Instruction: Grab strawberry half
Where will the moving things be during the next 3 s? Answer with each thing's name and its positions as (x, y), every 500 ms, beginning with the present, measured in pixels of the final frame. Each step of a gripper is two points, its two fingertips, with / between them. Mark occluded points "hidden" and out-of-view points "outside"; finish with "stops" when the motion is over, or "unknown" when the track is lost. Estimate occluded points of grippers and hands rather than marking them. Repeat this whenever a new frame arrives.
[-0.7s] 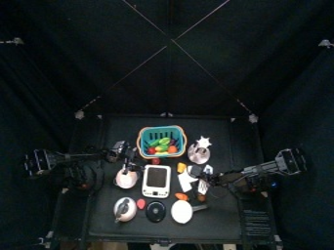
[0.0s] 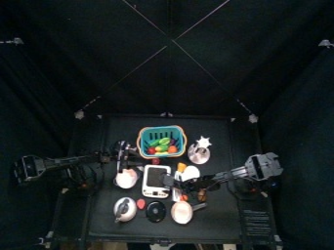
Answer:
robot's left gripper: (141, 157)/(140, 167) (138, 157)/(137, 167) (136, 155)/(136, 166) stops
robot's right gripper: (162, 195)/(163, 185) (145, 209)/(145, 197) (140, 211)/(140, 199) (139, 210)/(140, 197) (139, 210)/(140, 198) (140, 208)/(141, 197) (139, 206)/(140, 194)

